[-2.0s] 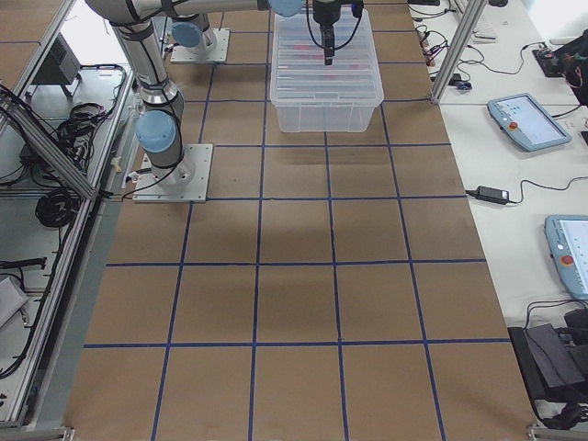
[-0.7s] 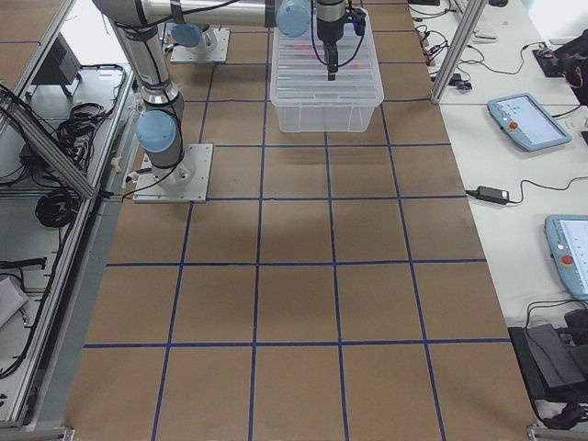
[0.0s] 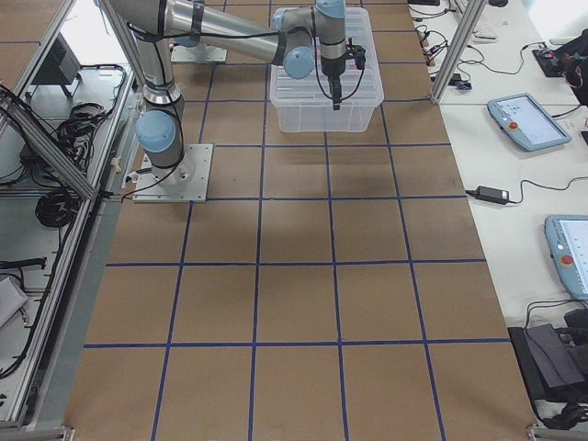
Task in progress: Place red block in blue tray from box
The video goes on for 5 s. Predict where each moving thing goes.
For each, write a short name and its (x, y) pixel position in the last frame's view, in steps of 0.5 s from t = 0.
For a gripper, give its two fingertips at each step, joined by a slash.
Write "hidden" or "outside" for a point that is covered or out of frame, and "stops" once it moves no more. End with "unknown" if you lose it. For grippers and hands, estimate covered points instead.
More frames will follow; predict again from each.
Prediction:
clear plastic box lid: (325, 53) (326, 58) (327, 62) (328, 68) (328, 77) (328, 85) stops
robot's left gripper: outside outside outside outside outside outside (316, 5)/(320, 17) (318, 15)/(324, 26) (317, 28)/(324, 39) (314, 34)/(321, 45) (313, 43)/(319, 54)
robot's right gripper: (334, 92)/(337, 108) (334, 100)/(339, 114) (337, 109)/(341, 123) (339, 122)/(344, 137) (341, 140)/(347, 156) (341, 140)/(348, 157) (339, 78)/(345, 99) (340, 53)/(343, 73) stops

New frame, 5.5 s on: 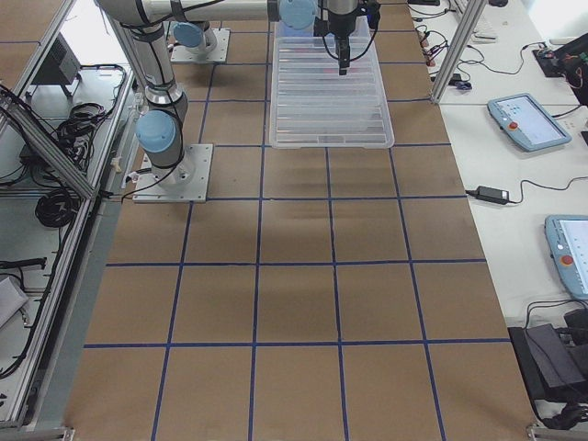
clear plastic box lid: (328, 89) (328, 89) (328, 89) (328, 89) (328, 89) (328, 89) (328, 89) (328, 89) (328, 87) (328, 84) (328, 76)
robot's left gripper: (314, 48)/(317, 56) (318, 46)/(320, 51) (328, 24)/(330, 28) outside outside (322, 5)/(321, 9) outside outside outside stops
robot's right gripper: (340, 54)/(343, 74) (340, 53)/(343, 73) (339, 54)/(343, 73) (341, 61)/(344, 81) (345, 98)/(349, 121) (337, 141)/(343, 163) (327, 151)/(333, 173) (322, 151)/(328, 173) (321, 150)/(327, 172) (322, 145)/(327, 167) (325, 133)/(331, 153)

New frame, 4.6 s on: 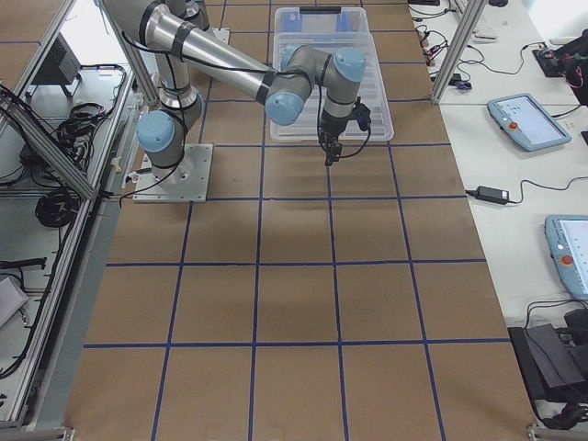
clear plastic box lid: (328, 84) (327, 73) (327, 63) (326, 53) stops
robot's right gripper: (322, 143)/(328, 164) (325, 129)/(332, 148) (325, 115)/(332, 133) (323, 104)/(332, 121) (331, 91)/(340, 108) (330, 50)/(338, 68) (330, 47)/(337, 65) (331, 46)/(339, 64) (333, 45)/(340, 63) (335, 44)/(340, 62) (339, 44)/(343, 62)

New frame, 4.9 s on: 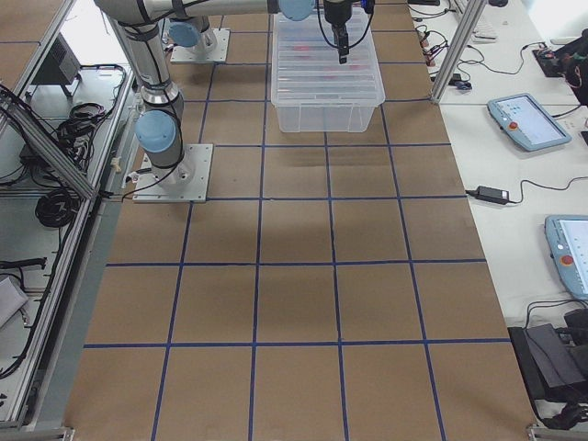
robot's right gripper: (339, 44)/(343, 62) (337, 44)/(341, 62) (326, 48)/(330, 66) (324, 49)/(328, 67) (326, 49)/(330, 66) (328, 47)/(332, 65) stops

